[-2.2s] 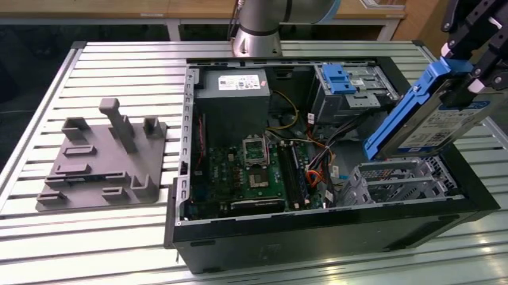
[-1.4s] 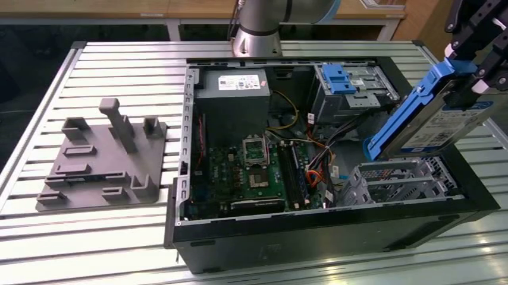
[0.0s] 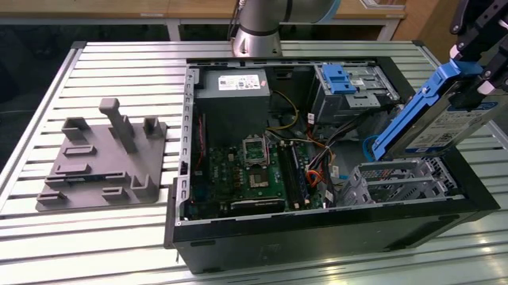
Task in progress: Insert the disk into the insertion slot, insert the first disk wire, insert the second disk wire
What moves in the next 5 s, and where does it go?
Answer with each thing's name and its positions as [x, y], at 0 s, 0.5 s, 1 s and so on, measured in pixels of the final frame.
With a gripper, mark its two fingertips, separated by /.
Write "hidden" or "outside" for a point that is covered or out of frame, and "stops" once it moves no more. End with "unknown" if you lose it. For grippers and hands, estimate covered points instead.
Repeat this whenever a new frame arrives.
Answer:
hard disk in blue caddy: [451, 112] [450, 113] [450, 114] [449, 115] [448, 117] [447, 118] [446, 119] [445, 120] stops
gripper: [441, 83]/[455, 101] [440, 84]/[454, 103] [439, 86]/[453, 104] [438, 87]/[451, 105] [437, 88]/[450, 107] [436, 90]/[449, 108] [435, 91]/[448, 109] [434, 92]/[447, 110] [433, 93]/[446, 112] stops

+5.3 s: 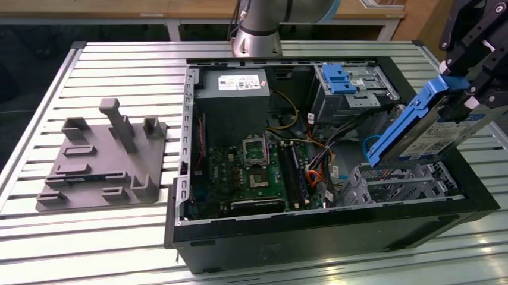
hard disk in blue caddy: [442, 123] [442, 123] [441, 124] [441, 125] [439, 126] [437, 127] [436, 128] [435, 129] [433, 130] stops
gripper: [432, 97]/[444, 115] [432, 97]/[444, 115] [431, 98]/[443, 116] [431, 99]/[443, 117] [430, 101]/[441, 119] [428, 102]/[440, 120] [427, 103]/[439, 121] [426, 105]/[437, 123] [424, 106]/[435, 124] stops

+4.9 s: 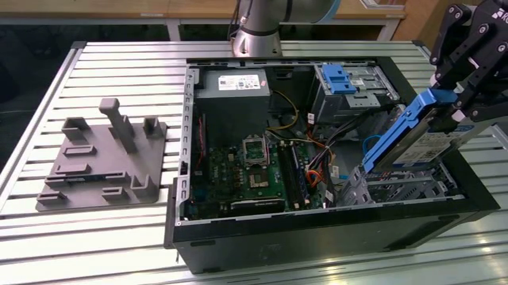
gripper: [423, 108]/[434, 126] [422, 109]/[433, 127] [422, 110]/[433, 128] [421, 111]/[432, 129] [421, 112]/[432, 129] [420, 112]/[432, 130] [420, 113]/[431, 131] [419, 114]/[431, 132] [418, 116]/[430, 134] stops

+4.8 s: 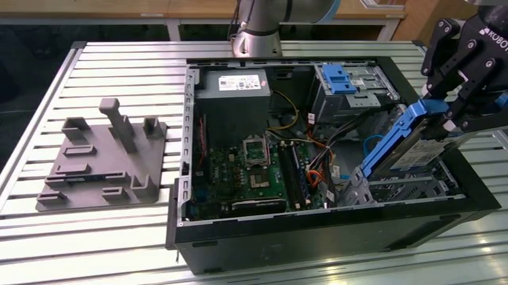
hard disk in blue caddy: [425, 139] [424, 139] [422, 140] [421, 140] [421, 141] [421, 141] [420, 143] [419, 145] [419, 146] [418, 148] [407, 160]
gripper: [417, 118]/[428, 136] [414, 118]/[424, 136] [409, 118]/[420, 136] [407, 119]/[417, 136] [407, 119]/[417, 137] [408, 120]/[418, 138] [409, 122]/[419, 139] [409, 124]/[418, 142] [408, 127]/[417, 144] [406, 130]/[415, 148] [403, 134]/[412, 152]

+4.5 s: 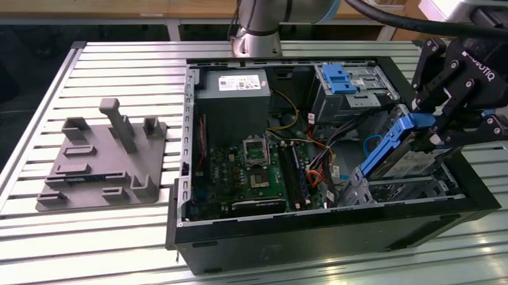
hard disk in blue caddy: [418, 148] [407, 160] [397, 172] [386, 184] [377, 194] stops
gripper: [406, 130]/[415, 148] [403, 134]/[412, 152] [401, 139]/[410, 156] [400, 137]/[411, 159] [399, 135]/[412, 161] [399, 135]/[412, 161] [399, 135]/[412, 161] [400, 135]/[412, 162] [402, 136]/[415, 163] [403, 136]/[417, 162] [405, 139]/[419, 164]

